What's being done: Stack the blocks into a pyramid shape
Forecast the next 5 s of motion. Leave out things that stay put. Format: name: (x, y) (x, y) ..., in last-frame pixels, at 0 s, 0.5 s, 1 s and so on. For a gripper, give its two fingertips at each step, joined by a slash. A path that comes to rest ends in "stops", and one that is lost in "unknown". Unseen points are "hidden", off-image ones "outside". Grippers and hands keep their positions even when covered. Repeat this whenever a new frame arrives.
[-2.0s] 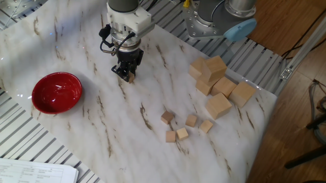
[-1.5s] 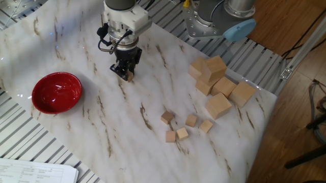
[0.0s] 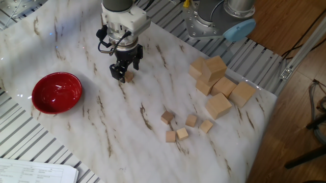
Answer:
gripper: (136, 70)/(123, 82) (137, 71)/(125, 82) (141, 80)/(128, 88) (148, 93)/(134, 101) (157, 101)/(143, 108) (167, 102)/(153, 109) (169, 104)/(156, 110) (166, 105)/(154, 112) (166, 104)/(155, 111) (168, 100)/(158, 108) (172, 101)/(162, 109)

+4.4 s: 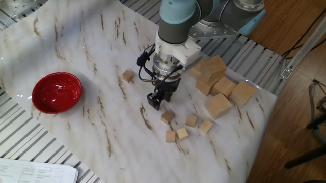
gripper: (167, 101)/(157, 108) (171, 100)/(161, 109) (175, 102)/(165, 111) (174, 101)/(163, 110) (173, 102)/(161, 111) (174, 104)/(162, 113) (175, 97)/(163, 106) (177, 93)/(165, 102) (177, 90)/(164, 99) (176, 91)/(162, 100) (175, 93)/(162, 102)

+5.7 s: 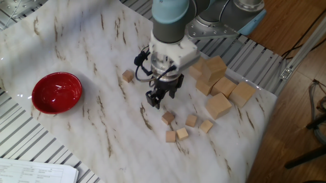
gripper: (172, 97)/(159, 106) (171, 104)/(157, 113) (169, 105)/(156, 115) (173, 108)/(159, 118) (175, 111)/(162, 122) (177, 113)/(163, 123) (176, 114)/(163, 123) (175, 113)/(162, 123) (174, 114)/(163, 122) (173, 117)/(166, 122) (169, 119)/(166, 121)

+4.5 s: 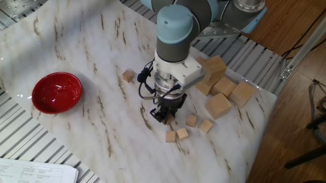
small darker wooden cube: (168, 118) (167, 118) (166, 117) (164, 116) (160, 112) (156, 110) (154, 111) (152, 112) (150, 112) (149, 112) (147, 109)
gripper: (173, 117)/(166, 122) (170, 119)/(166, 121) (169, 119)/(166, 121) (167, 117)/(163, 119) (163, 113)/(160, 115) (160, 111)/(157, 112) (157, 112)/(154, 113) (153, 113)/(151, 114) (150, 113)/(150, 114) stops

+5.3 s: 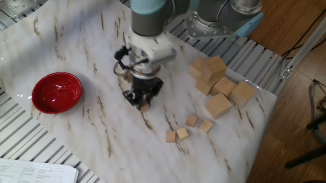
small darker wooden cube: (143, 105) (136, 90) (133, 81) (135, 79) (137, 78) (135, 78) (134, 79) stops
gripper: (143, 106)/(143, 106) (136, 92)/(136, 92) (133, 82)/(133, 82) (136, 82)/(136, 82) (139, 80)/(138, 80) (136, 80)/(136, 80) (136, 81)/(135, 81) stops

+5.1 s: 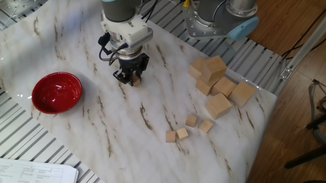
gripper: (136, 82)/(136, 83) (136, 82)/(136, 82) (135, 82)/(135, 82) (135, 82)/(135, 82) (135, 82)/(135, 83) (135, 83)/(134, 83) (135, 83)/(133, 85) (136, 83)/(132, 85) (138, 80)/(131, 85) stops

